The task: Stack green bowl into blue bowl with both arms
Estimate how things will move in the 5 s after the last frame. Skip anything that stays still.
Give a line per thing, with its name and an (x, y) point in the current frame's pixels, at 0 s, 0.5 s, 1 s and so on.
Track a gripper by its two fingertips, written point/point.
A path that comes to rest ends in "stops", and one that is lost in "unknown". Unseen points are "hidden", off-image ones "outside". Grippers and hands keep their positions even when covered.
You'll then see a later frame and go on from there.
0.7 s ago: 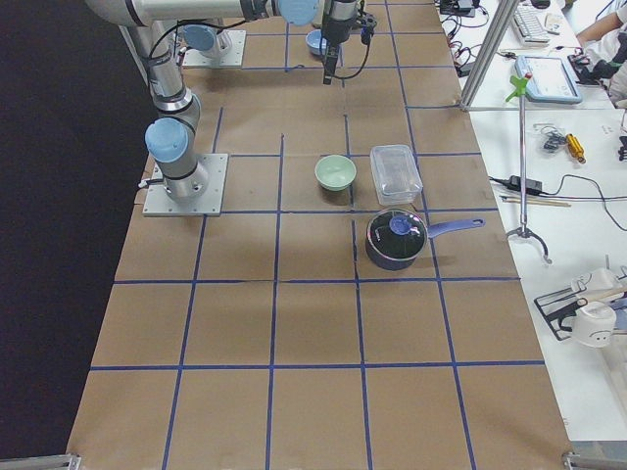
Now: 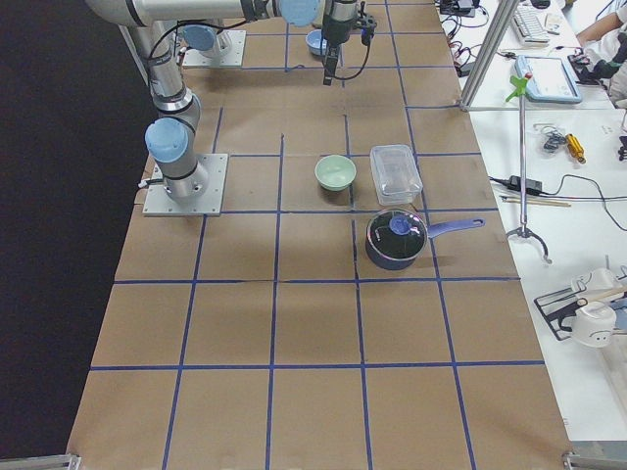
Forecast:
green bowl: (335, 172) (335, 172) (335, 172) (335, 172) (335, 172) (335, 172) (334, 172) (331, 171) (336, 155) (338, 131) (338, 106)
blue bowl: (320, 42) (320, 42) (320, 42) (321, 42) (321, 43) (322, 43) (327, 44) (337, 46) hidden hidden hidden
left gripper (near arm): (327, 84)/(328, 78) (328, 114)/(330, 108) (329, 144)/(331, 137) (330, 169)/(332, 162) (328, 181)/(330, 172) (325, 194)/(328, 183) (327, 196)/(329, 187) (334, 189)/(334, 184) (339, 173)/(339, 169) (341, 150)/(341, 146) (341, 125)/(342, 121)
right gripper (far arm): outside outside outside (326, 27)/(327, 22) (324, 38)/(326, 33) (323, 49)/(325, 43) (327, 55)/(328, 50) (337, 56)/(337, 52) (340, 74)/(340, 71) (338, 87)/(338, 84) (334, 97)/(335, 94)

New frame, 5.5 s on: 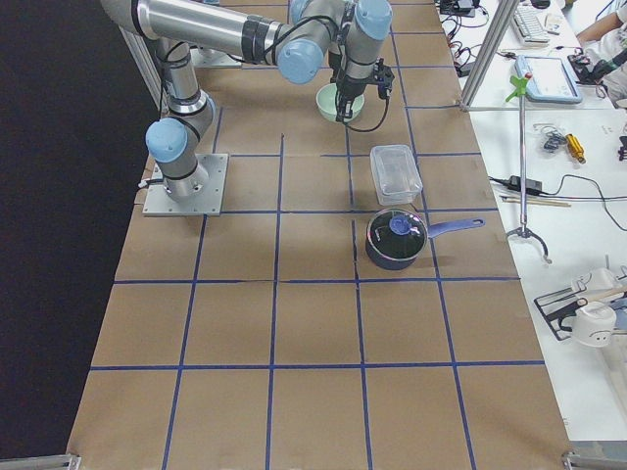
green bowl: (340, 102) (344, 86) (349, 71) (351, 78) (352, 86) (346, 93) stops
left gripper (near arm): (342, 121)/(343, 117) (343, 103)/(344, 99) (345, 84)/(346, 81) (346, 91)/(347, 88) (346, 98)/(347, 95) (344, 101)/(346, 97) (343, 97)/(345, 93) (343, 86)/(345, 82) (343, 76)/(345, 72) (337, 78)/(338, 72) (332, 78)/(333, 72)

